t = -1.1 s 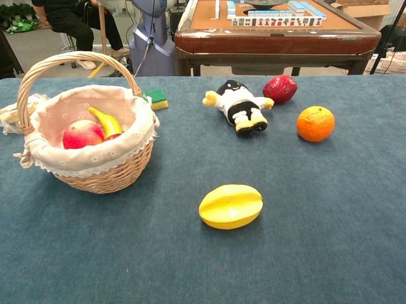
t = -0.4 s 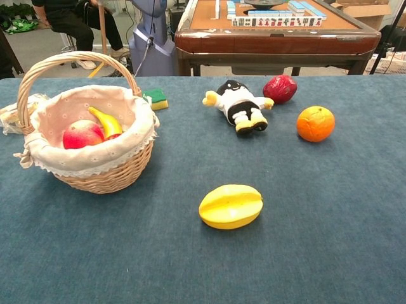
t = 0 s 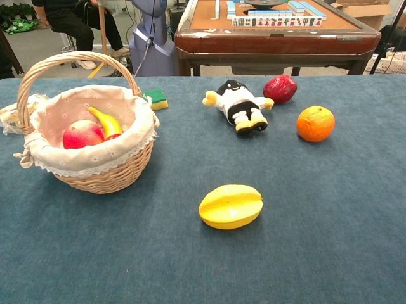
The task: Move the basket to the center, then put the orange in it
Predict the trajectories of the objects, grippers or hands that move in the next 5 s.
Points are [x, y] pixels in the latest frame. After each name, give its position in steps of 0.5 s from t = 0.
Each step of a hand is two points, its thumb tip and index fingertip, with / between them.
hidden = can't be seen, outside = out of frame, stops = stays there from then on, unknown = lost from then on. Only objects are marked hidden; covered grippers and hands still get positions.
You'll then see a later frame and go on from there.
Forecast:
wicker basket with cloth lining: [89, 127] [89, 127] [89, 127] [90, 128] [93, 128] [95, 113] [143, 87] [193, 101] [205, 115] [203, 119] [204, 119]
red-pink peach: [83, 137] [83, 137] [83, 137] [85, 136] [89, 135] [91, 123] [138, 97] [182, 110] [195, 121] [196, 124] [197, 124]
yellow banana: [108, 125] [108, 125] [108, 125] [111, 124] [117, 123] [124, 113] [171, 89] [215, 105] [226, 116] stops
left robot hand: outside [16, 106]/[47, 23] [59, 108]/[89, 50] [85, 109]/[101, 69] [100, 115]/[100, 91] [115, 77]/[110, 55] [169, 48]/[165, 23] [222, 62]/[221, 23] [225, 78]/[235, 36] [190, 71]/[204, 30] [113, 58]/[127, 14]

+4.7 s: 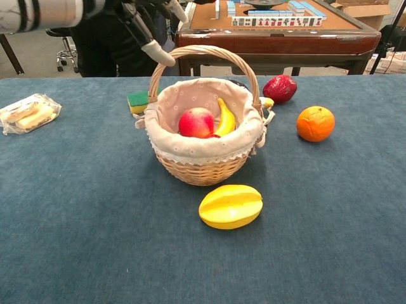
orange: [315, 124] [315, 124] [315, 124] [315, 124] [315, 124] [316, 124] [316, 121] [305, 113] [270, 109] [225, 113] [179, 124]
left robot hand: [173, 63]/[186, 20] [72, 55]/[87, 9] outside outside outside outside outside outside outside outside outside
right robot hand: outside outside outside [401, 124]/[354, 65] [366, 127]/[328, 78] [342, 130]/[312, 95] [328, 129]/[302, 105] [324, 123]/[286, 92] [292, 122]/[248, 86] [257, 117]/[211, 77] [239, 110]/[190, 66]

